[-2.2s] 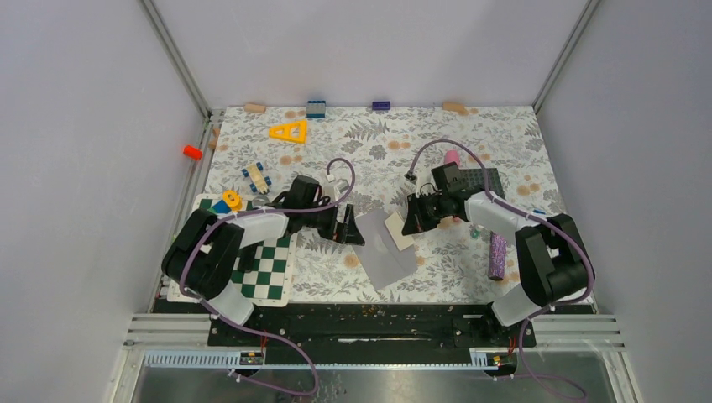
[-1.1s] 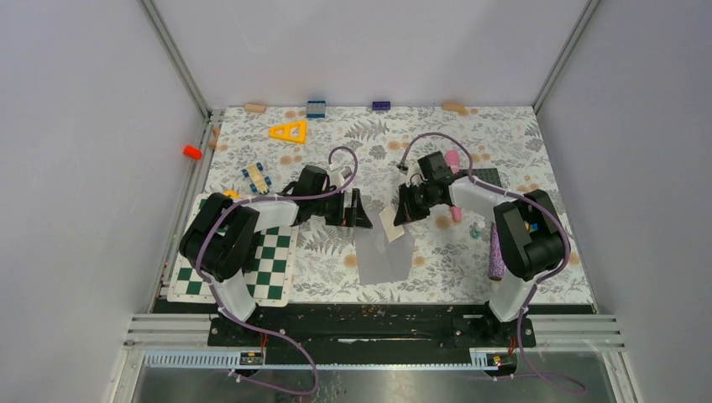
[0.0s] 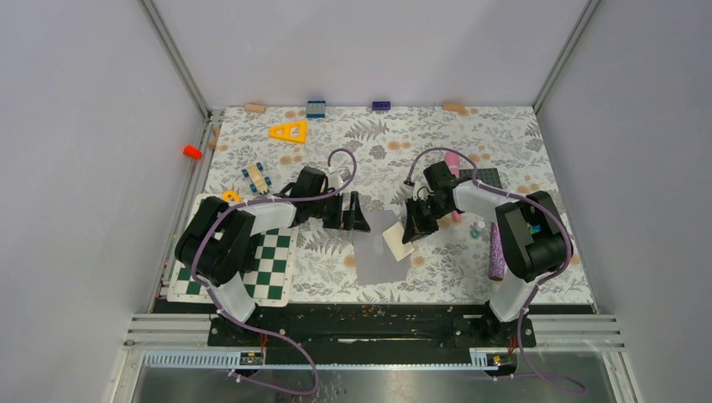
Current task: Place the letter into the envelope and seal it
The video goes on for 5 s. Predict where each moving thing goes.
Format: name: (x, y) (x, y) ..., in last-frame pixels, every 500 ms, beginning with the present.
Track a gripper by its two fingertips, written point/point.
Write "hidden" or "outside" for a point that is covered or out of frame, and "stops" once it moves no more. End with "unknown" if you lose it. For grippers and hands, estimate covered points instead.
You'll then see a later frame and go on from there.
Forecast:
grey envelope: (383, 246) (383, 246) (385, 239) (381, 227) (379, 226) (380, 227) (378, 226) stops
cream folded letter: (398, 242) (398, 239) (396, 226) (393, 212) (393, 210) (393, 211) (389, 208) (386, 205) (387, 206) (395, 215) (388, 219)
robot's left gripper: (351, 228)/(370, 229) (353, 229)/(372, 230) (358, 221)/(377, 221) (350, 207)/(370, 206) (351, 220)/(369, 219) (355, 224)/(371, 222) (348, 223)/(362, 220) stops
robot's right gripper: (404, 241)/(404, 241) (403, 239)/(403, 239) (400, 228)/(400, 228) (397, 213)/(397, 213) (397, 212)/(397, 212) (397, 213)/(397, 213) (392, 214)/(392, 214) (389, 209)/(389, 209) (390, 206)/(390, 206) (400, 217)/(400, 217) (394, 222)/(394, 222)

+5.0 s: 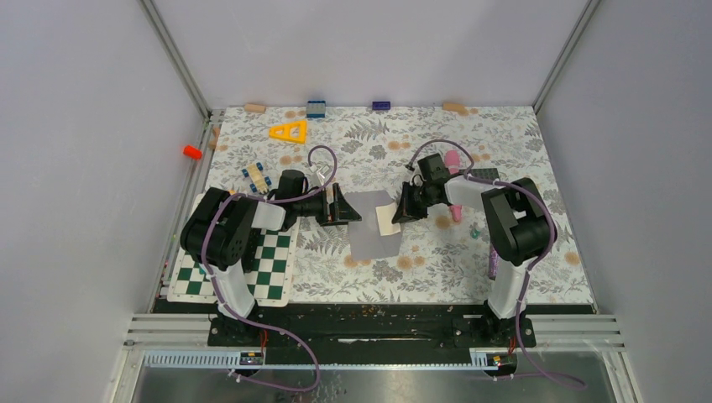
grey envelope: (375, 225) (375, 225) (376, 225) (373, 222) (368, 219) (368, 220) (368, 220) (370, 212) (372, 203) stops
cream folded letter: (388, 219) (386, 219) (383, 218) (380, 215) (377, 211) (378, 213) (378, 215) (379, 209) (383, 201) stops
robot's left gripper: (348, 222)/(361, 218) (349, 222)/(362, 218) (350, 222)/(362, 218) (341, 220)/(353, 215) (342, 220)/(355, 216) (350, 225)/(357, 221) (352, 220)/(354, 218) (354, 214)/(355, 213) (356, 204)/(356, 203) stops
robot's right gripper: (394, 222)/(394, 222) (389, 222)/(389, 222) (379, 222)/(379, 222) (377, 216)/(377, 216) (374, 214)/(374, 214) (374, 213)/(374, 213) (376, 219)/(376, 219) (375, 209)/(375, 209) (379, 196)/(381, 199) (380, 198)/(387, 202) (374, 203)/(383, 206)

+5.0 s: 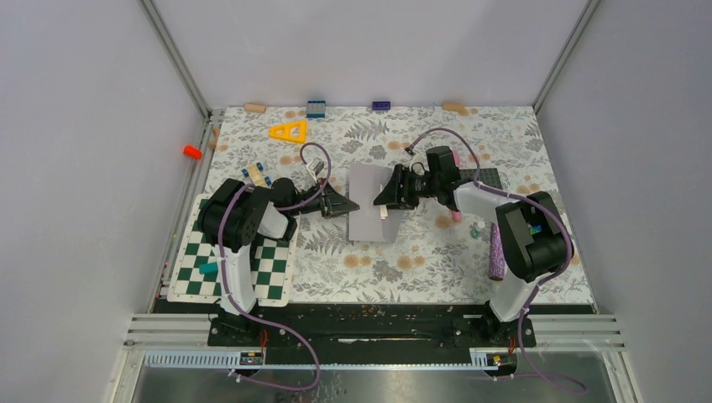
grey envelope: (375, 203) (376, 202) (376, 201) (376, 201) (376, 201) (376, 201) (376, 201) (381, 207) (386, 212) (394, 221) (397, 224)
cream folded letter: (380, 201) (379, 201) (379, 202) (378, 203) (378, 203) (378, 203) (378, 203) (382, 207) (386, 212) (395, 222) (397, 225)
robot's left gripper: (359, 205)/(359, 205) (359, 205)/(359, 205) (359, 205)/(359, 205) (359, 205)/(359, 205) (359, 205)/(359, 205) (359, 205)/(359, 205) (359, 205)/(359, 205) (360, 207)/(360, 207) (357, 214)/(361, 205) (347, 216)/(358, 208) (345, 215)/(357, 207)
robot's right gripper: (374, 203)/(383, 206) (374, 202)/(384, 205) (373, 202)/(384, 204) (391, 186)/(403, 187) (399, 188)/(412, 190) (394, 197)/(400, 200) (393, 196)/(399, 199) (392, 186)/(393, 187) (397, 191)/(397, 191) (410, 204)/(413, 204) (418, 195)/(434, 194)

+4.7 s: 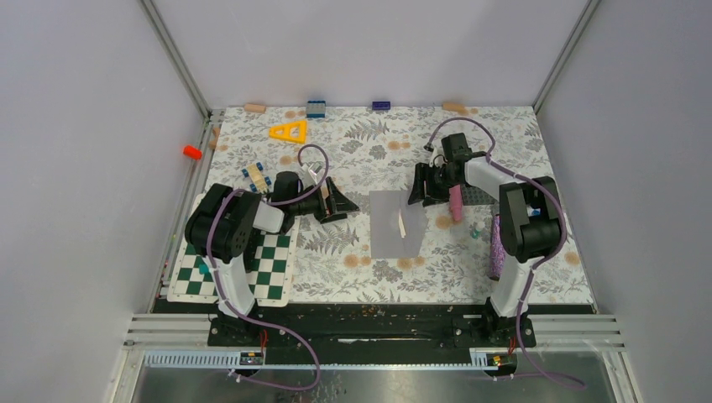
green and white glue stick: (476, 230) (476, 230) (476, 230) hidden hidden hidden hidden hidden (476, 230) (477, 220) (450, 209)
robot's left gripper: (346, 215)/(358, 207) (344, 214)/(357, 207) (343, 208)/(359, 206) (344, 206)/(360, 205) (345, 206)/(361, 205) (345, 205)/(361, 204) (345, 205)/(361, 204) (345, 202)/(361, 203) (345, 202)/(361, 203) (345, 202)/(361, 203) (358, 166)/(372, 181)
robot's right gripper: (409, 203)/(423, 204) (438, 190)/(458, 182) (467, 228)/(489, 215) (470, 235)/(489, 225) (469, 231)/(482, 225) (469, 235)/(484, 227) (469, 238)/(488, 228) (469, 241)/(484, 230) (470, 236)/(480, 227) (471, 230)/(476, 226) (441, 206)/(444, 200)

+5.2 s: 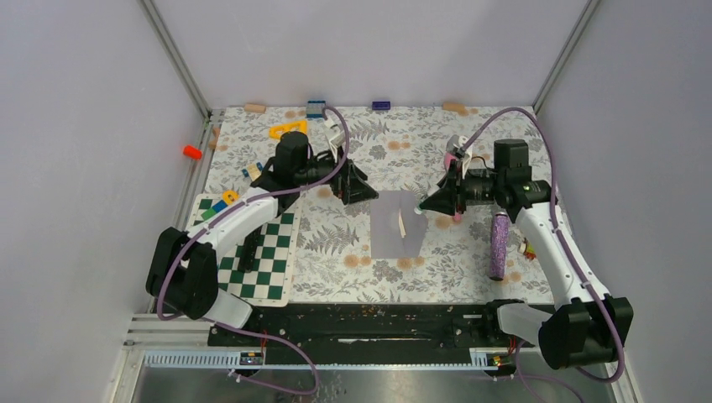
green and white glue stick: (424, 204) (403, 199) (399, 200) (396, 202) (393, 204) (391, 204) (391, 201) (388, 198) (389, 197) (388, 207) (386, 216)
robot's left gripper: (368, 177)/(378, 193) (376, 191)/(386, 207) (379, 193)/(388, 208) (384, 198)/(392, 213) (390, 206)/(391, 215) (389, 209)/(390, 211) (389, 205)/(389, 208) (387, 204)/(388, 206) (387, 201)/(388, 205) (368, 180)/(371, 191) (382, 194)/(383, 208)
robot's right gripper: (420, 204)/(421, 199) (398, 201)/(398, 197) (392, 208)/(393, 204) (390, 204)/(391, 200) (389, 204)/(390, 201) (389, 207)/(390, 204) (386, 201)/(388, 199) (383, 198)/(385, 196) (380, 195)/(383, 193) (383, 210)/(385, 206) (380, 221)/(381, 218)

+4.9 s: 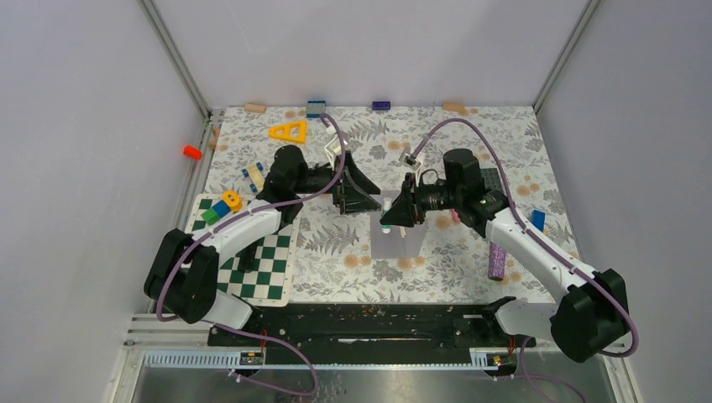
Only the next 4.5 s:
green and white glue stick: (386, 216) (384, 218) (384, 218) (384, 218) (384, 219) (384, 220) (379, 212) (373, 200) stops
robot's left gripper: (380, 191)/(381, 205) (386, 199)/(386, 210) (387, 203)/(387, 210) (389, 204)/(388, 210) (388, 203)/(388, 208) (388, 203)/(388, 205) (382, 196)/(382, 198) (371, 182)/(372, 183) (370, 179)/(370, 180) (367, 175)/(368, 178)
robot's right gripper: (380, 220)/(382, 216) (378, 222)/(379, 219) (377, 223)/(378, 220) (377, 222)/(378, 219) (377, 224)/(378, 220) (377, 225)/(378, 221) (377, 228)/(382, 216) (373, 209)/(382, 200) (371, 206)/(376, 200) (372, 208)/(372, 207)

